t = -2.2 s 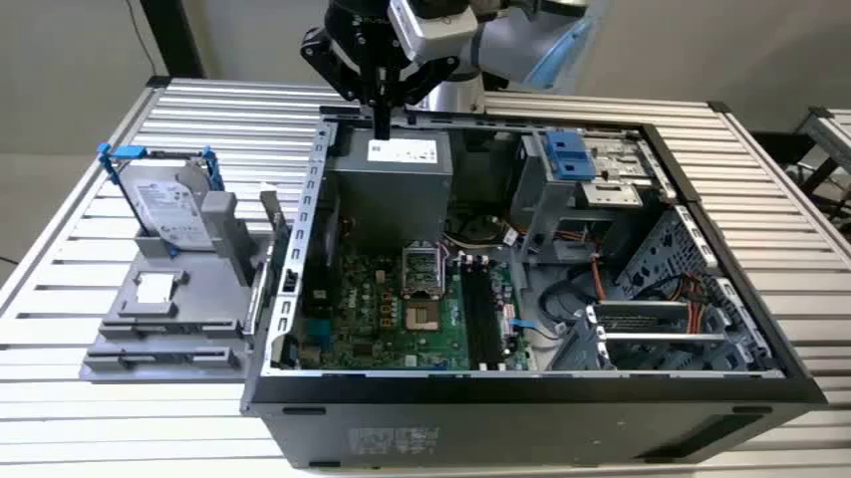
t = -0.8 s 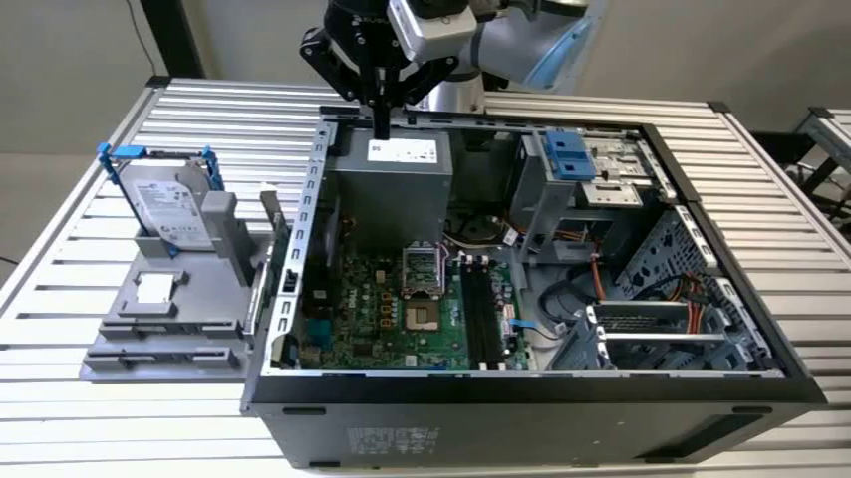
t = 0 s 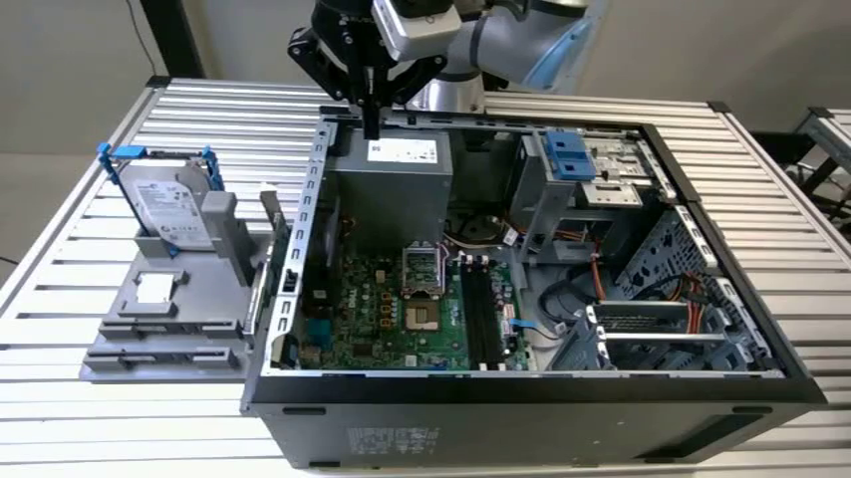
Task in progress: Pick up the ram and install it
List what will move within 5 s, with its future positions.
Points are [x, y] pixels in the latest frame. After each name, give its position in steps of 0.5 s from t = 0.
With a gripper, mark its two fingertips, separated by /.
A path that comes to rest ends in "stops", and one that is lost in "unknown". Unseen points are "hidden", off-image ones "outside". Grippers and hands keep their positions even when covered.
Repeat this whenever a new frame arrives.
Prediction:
gripper: [373, 133]/[373, 133] [364, 132]/[364, 132] [356, 132]/[356, 132] [348, 132]/[348, 132] [339, 131]/[339, 131] [329, 131]/[329, 131] [320, 131]/[320, 131] [313, 130]/[313, 130] [308, 130]/[308, 130] [298, 130]/[298, 130] [289, 129]/[289, 129]

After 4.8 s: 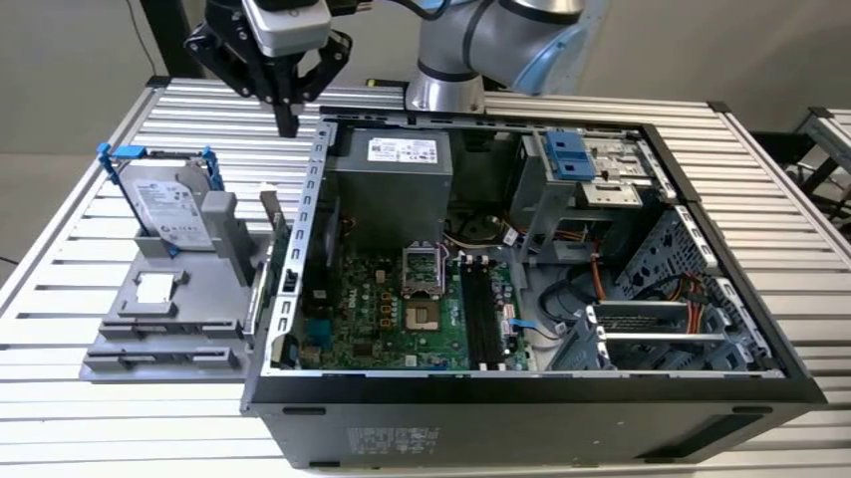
gripper: [292, 130]/[292, 130] [284, 129]/[284, 129] [276, 129]/[276, 129] [267, 129]/[267, 129] [255, 128]/[255, 128] [242, 128]/[242, 128] [228, 127]/[228, 127] [218, 127]/[218, 127] [204, 126]/[204, 126] [193, 126]/[193, 126] [183, 125]/[183, 125]

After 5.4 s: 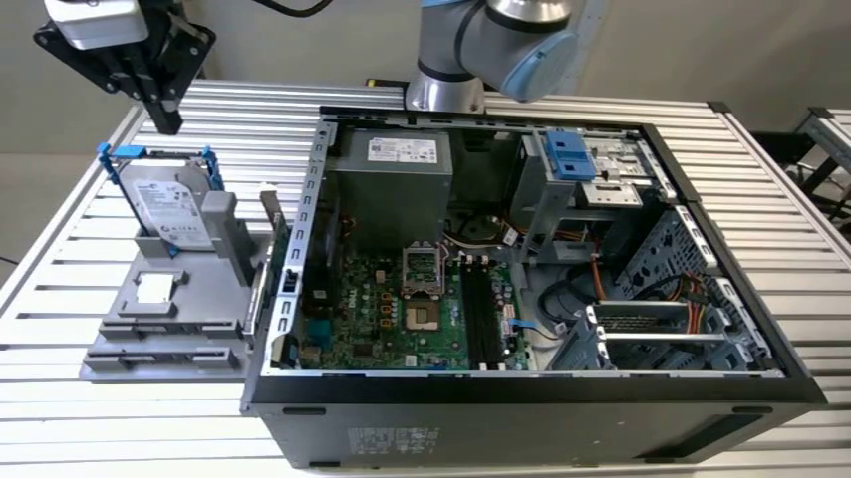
gripper: [173, 125]/[173, 125] [161, 125]/[161, 125] [153, 124]/[153, 124] [145, 124]/[145, 124] [138, 124]/[138, 124] [137, 124]/[137, 124] [137, 124]/[137, 124] [136, 125]/[136, 125] [132, 128]/[132, 128] [127, 130]/[127, 130] [123, 134]/[123, 134]

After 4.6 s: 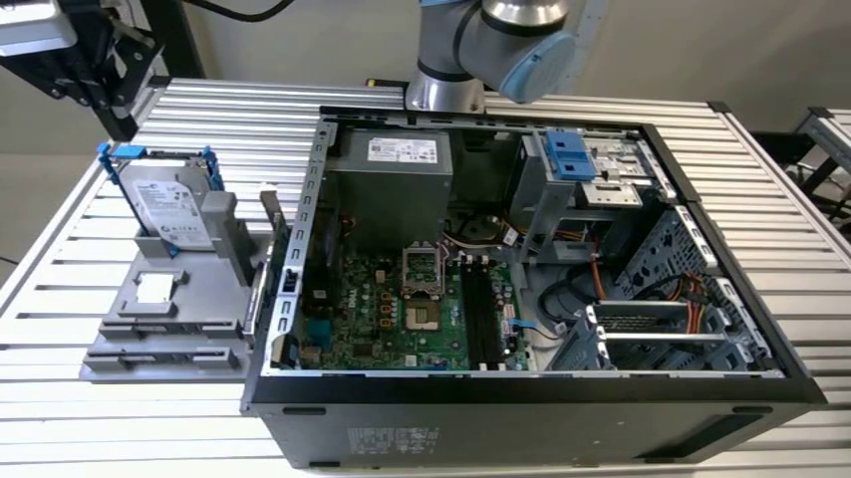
gripper: [126, 131]/[126, 131] [123, 135]/[123, 135] [118, 142]/[118, 142] [113, 150]/[113, 150] [108, 157]/[108, 157] [104, 164]/[104, 164] [99, 172]/[99, 172] [94, 179]/[94, 179] [90, 185]/[90, 185] [85, 194]/[85, 194] [77, 204]/[77, 204]

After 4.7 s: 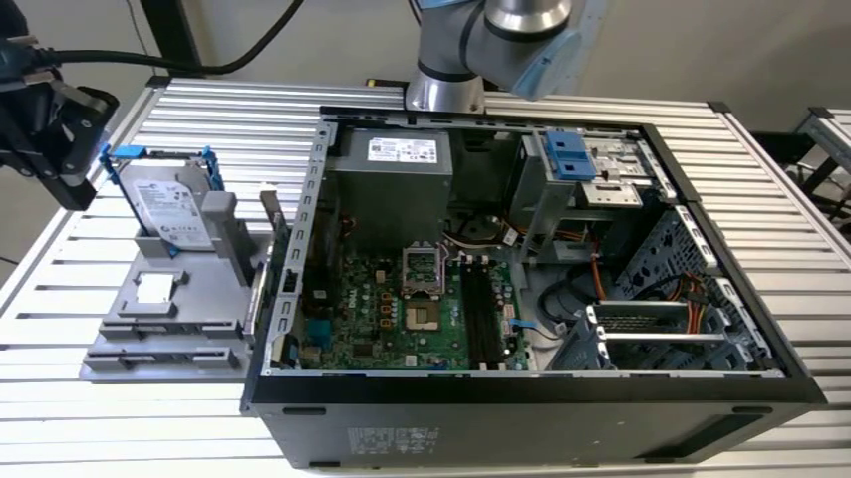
gripper: [82, 197]/[82, 197] [74, 206]/[74, 206] [66, 213]/[66, 213] [60, 220]/[60, 220] stops

